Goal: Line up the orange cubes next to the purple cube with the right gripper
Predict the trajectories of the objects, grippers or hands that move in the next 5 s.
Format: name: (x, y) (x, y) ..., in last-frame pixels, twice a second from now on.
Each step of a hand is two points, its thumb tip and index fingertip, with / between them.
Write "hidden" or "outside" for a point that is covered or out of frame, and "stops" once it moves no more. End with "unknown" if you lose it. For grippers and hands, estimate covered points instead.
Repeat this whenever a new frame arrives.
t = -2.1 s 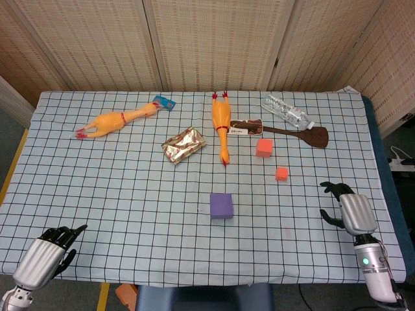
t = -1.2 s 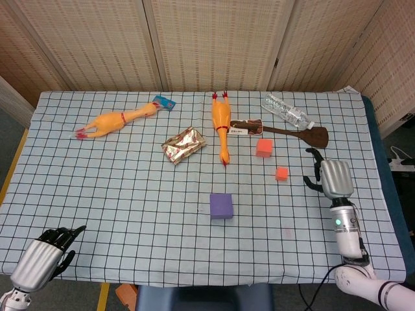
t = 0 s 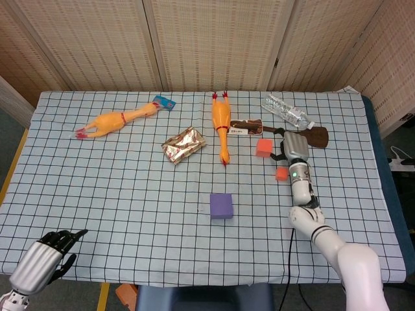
larger orange cube: (264, 148) (264, 148) (265, 148) (263, 152) (270, 176) (254, 183) (243, 191) (242, 197) (242, 201) (242, 203) (240, 204)
left robot hand: (75, 255)/(88, 230) (77, 256)/(90, 232) (78, 257)/(91, 233) (80, 259)/(95, 236) (80, 259)/(94, 235) (79, 259)/(93, 236) (78, 259)/(92, 236) (78, 260)/(92, 236) stops
right robot hand: (271, 154)/(273, 132) (262, 157)/(265, 138) (263, 155)/(266, 139) (262, 160)/(263, 144) (270, 185)/(270, 167) (254, 191)/(254, 174) (244, 199)/(243, 182) (244, 204)/(241, 188) (243, 208)/(241, 192) (243, 210)/(240, 193) (241, 212)/(238, 195)

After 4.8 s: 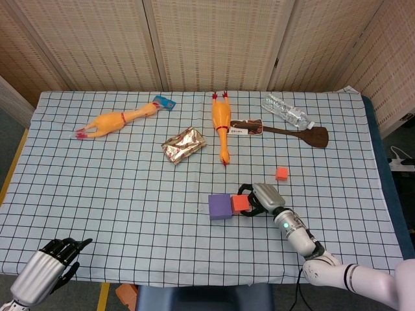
right robot hand: (241, 211)/(238, 194) (241, 212)/(238, 195) (242, 213)/(237, 192) (248, 213)/(242, 190) (257, 204)/(249, 193) (258, 201)/(249, 199) (255, 203)/(247, 203) (255, 204)/(247, 204) (260, 199)/(253, 193) (271, 184)/(269, 165) (275, 180)/(275, 162)

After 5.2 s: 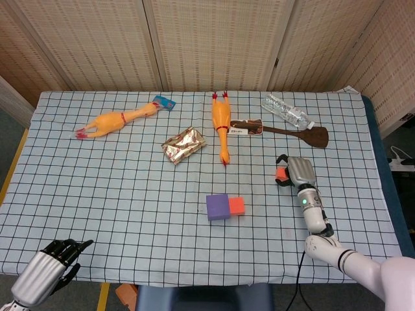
small orange cube: (281, 174) (282, 174) (283, 174) (276, 180) (265, 192) (259, 200) (256, 203) (254, 204) stops
right robot hand: (276, 179)/(277, 163) (277, 180)/(278, 165) (278, 180)/(279, 167) (272, 185)/(273, 173) (261, 197)/(261, 185) (255, 206)/(255, 194) (253, 209)/(251, 196) (251, 210)/(250, 198) (249, 210)/(248, 198) (248, 209)/(246, 197) (249, 209)/(245, 193)

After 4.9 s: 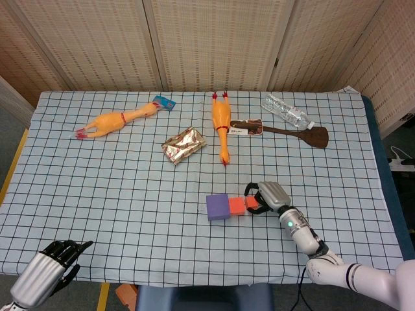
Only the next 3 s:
right robot hand: (248, 209)/(245, 196) (252, 210)/(246, 185) (267, 207)/(262, 189) (263, 209)/(259, 203) (263, 209)/(258, 203) (259, 210)/(255, 204) (258, 210)/(253, 204)

